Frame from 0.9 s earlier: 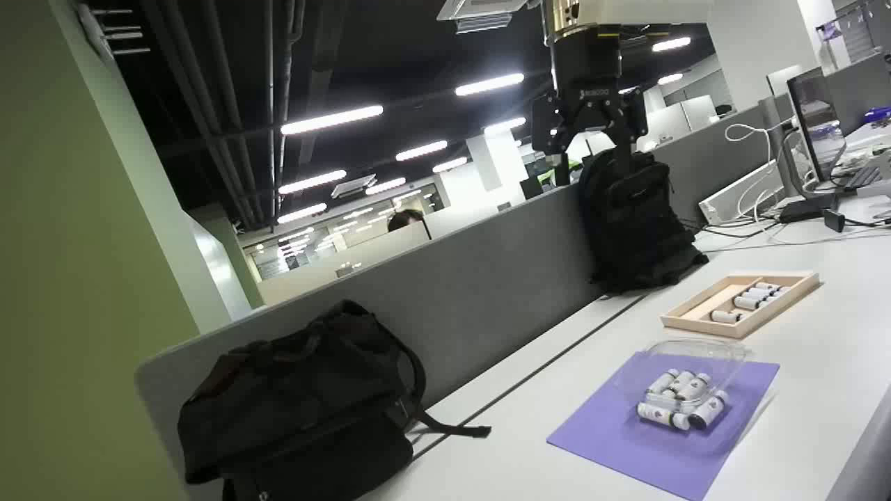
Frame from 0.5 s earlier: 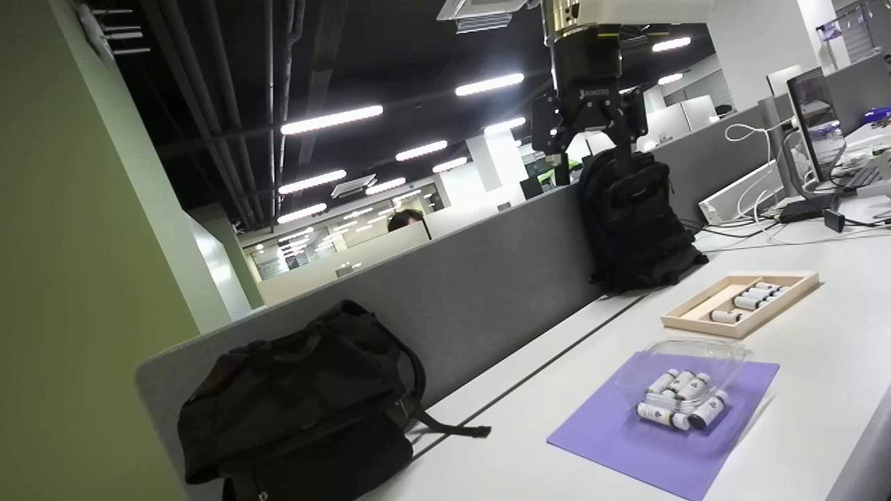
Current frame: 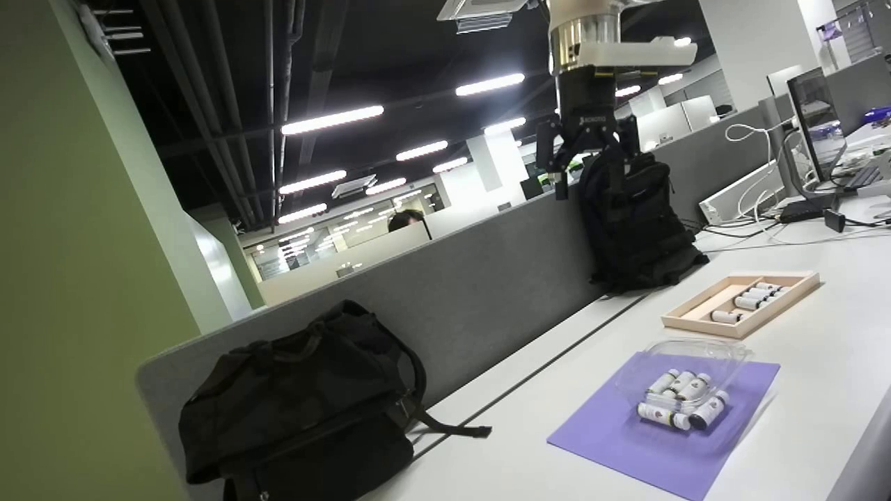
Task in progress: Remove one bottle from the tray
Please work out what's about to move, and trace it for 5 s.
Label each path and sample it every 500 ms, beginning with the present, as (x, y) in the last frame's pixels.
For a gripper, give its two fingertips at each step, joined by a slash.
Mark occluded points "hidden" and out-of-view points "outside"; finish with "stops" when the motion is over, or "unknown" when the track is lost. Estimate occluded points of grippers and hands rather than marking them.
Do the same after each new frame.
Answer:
small white bottle: (725, 317) (725, 317) (725, 317) (725, 317) (725, 317) (725, 317) (725, 317) (725, 317) (722, 316) (716, 314) (704, 309)
gripper: (613, 191)/(563, 198) (619, 223)/(580, 230) (619, 227)/(581, 234) (646, 247)/(608, 254) (683, 283)/(649, 289) (709, 286)/(678, 295) (725, 291)/(694, 302) (738, 300)/(709, 313) (732, 307)/(706, 319) (722, 315)/(708, 321) (701, 307)/(690, 312)

